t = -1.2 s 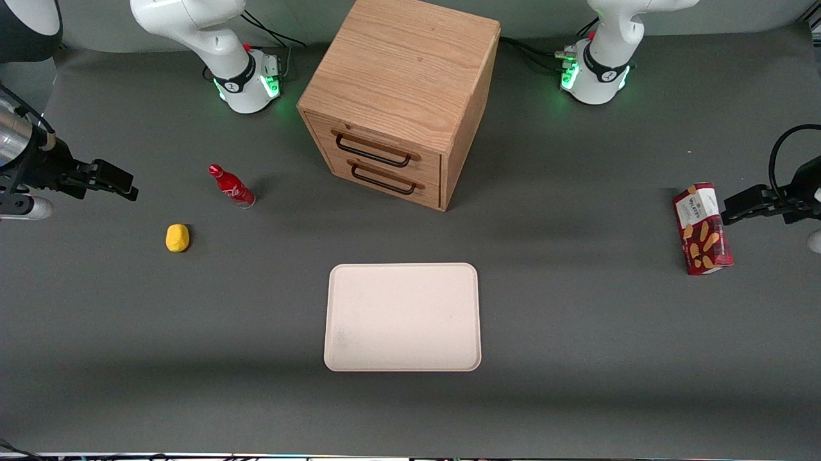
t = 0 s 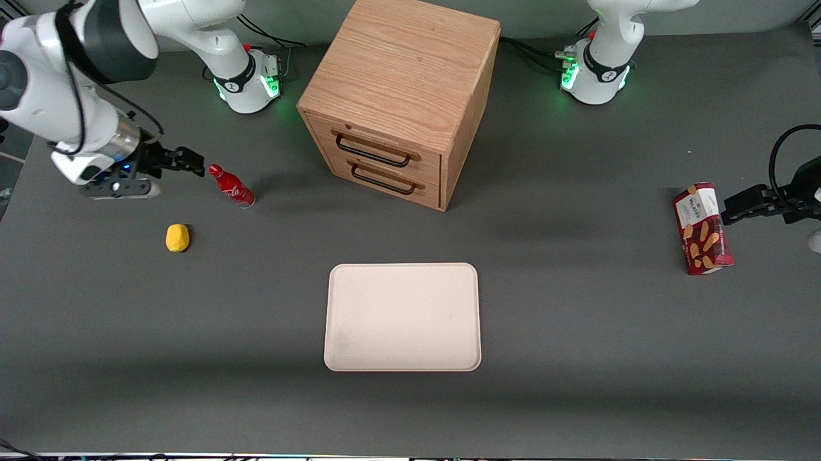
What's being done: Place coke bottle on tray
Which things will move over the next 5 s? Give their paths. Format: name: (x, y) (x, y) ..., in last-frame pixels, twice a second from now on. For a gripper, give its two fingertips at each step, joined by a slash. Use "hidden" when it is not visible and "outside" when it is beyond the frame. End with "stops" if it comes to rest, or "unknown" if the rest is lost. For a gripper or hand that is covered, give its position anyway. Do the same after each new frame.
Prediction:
red coke bottle: (233, 187) (233, 187) (233, 187) (233, 187) (233, 187) (233, 187) (227, 190) (209, 198) (191, 217) (195, 245) (259, 290)
gripper: (162, 174)/(201, 173) (190, 176)/(226, 173) (203, 176)/(237, 173) (204, 176)/(238, 173) (206, 176)/(239, 174) (212, 178)/(225, 177) (212, 179)/(225, 178) (188, 185)/(202, 184) (157, 204)/(175, 203) (165, 233)/(186, 230) (221, 289)/(240, 284)

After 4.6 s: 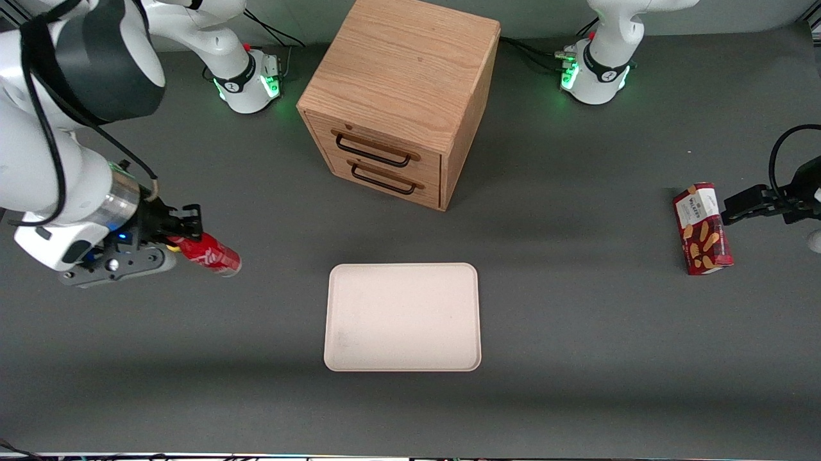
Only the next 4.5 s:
red coke bottle: (208, 254) (275, 302) (332, 340) (342, 340) stops
gripper: (178, 242)/(199, 238) (243, 305)/(261, 299) (311, 333)/(327, 327) (323, 332)/(338, 326) (311, 336)/(338, 326) (305, 341)/(344, 328) (277, 331)/(320, 321) (168, 258)/(212, 258) (119, 173)/(163, 175) (110, 156)/(155, 157)

